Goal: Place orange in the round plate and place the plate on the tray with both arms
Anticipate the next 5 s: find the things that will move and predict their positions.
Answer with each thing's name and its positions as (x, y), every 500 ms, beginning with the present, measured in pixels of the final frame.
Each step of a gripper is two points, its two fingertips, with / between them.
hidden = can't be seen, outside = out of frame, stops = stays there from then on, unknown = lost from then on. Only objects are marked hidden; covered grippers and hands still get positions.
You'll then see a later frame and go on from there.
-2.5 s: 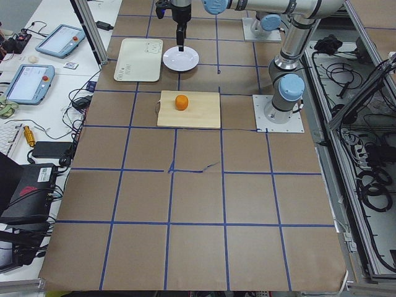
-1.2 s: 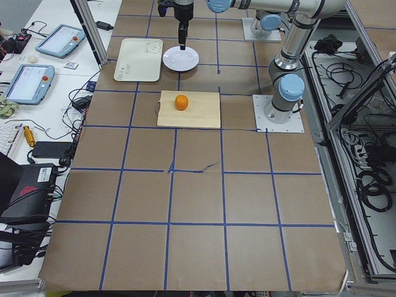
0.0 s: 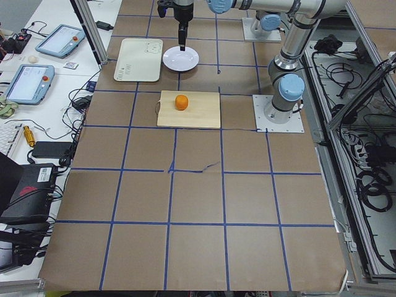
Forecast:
orange: (181, 102) (181, 102) (181, 102) (181, 102) (181, 102) (181, 102) (181, 102) (179, 99) (175, 81) (170, 60) (176, 55)
robot's left gripper: (183, 52)/(185, 40) (185, 64)/(186, 51) (187, 84)/(186, 71) (185, 94)/(183, 82) (181, 103)/(178, 91) (182, 108)/(179, 96) (183, 107)/(180, 97) (181, 105)/(178, 96) (175, 91)/(172, 82) (172, 67)/(167, 58) (181, 56)/(176, 48)

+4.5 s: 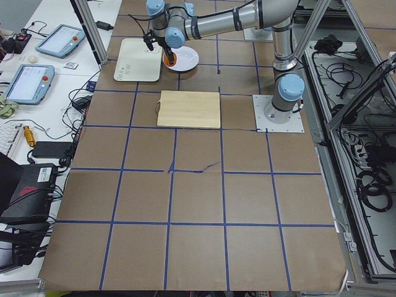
orange: (170, 59) (176, 54) (181, 52) (183, 55) (185, 58) (187, 59) (187, 58) (187, 58) (187, 58) (186, 58) (178, 58)
robot's left gripper: (172, 66)/(168, 57) (181, 56)/(176, 48) (184, 57)/(179, 50) (178, 54)/(173, 44) (168, 58)/(165, 47) (169, 62)/(164, 50) (174, 62)/(171, 50) (177, 63)/(174, 51) stops
robot's right gripper: outside outside outside outside (176, 13)/(177, 7) (175, 35)/(178, 30) (178, 48)/(181, 43) (182, 53)/(185, 48) (184, 56)/(187, 52) (184, 55)/(185, 54) (180, 52)/(181, 51)

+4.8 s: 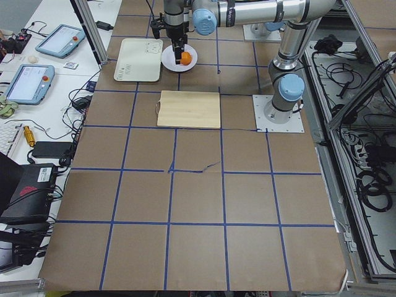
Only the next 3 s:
orange: (185, 58) (168, 57) (152, 56) (138, 57) (136, 59) stops
white round plate: (179, 58) (166, 56) (153, 53) (142, 53) (140, 56) stops
robot's right gripper: (182, 53)/(183, 53) (175, 48)/(175, 48) (158, 43)/(159, 43) (145, 48)/(145, 47) (144, 48)/(147, 47) (148, 30)/(152, 24) (165, 6)/outside

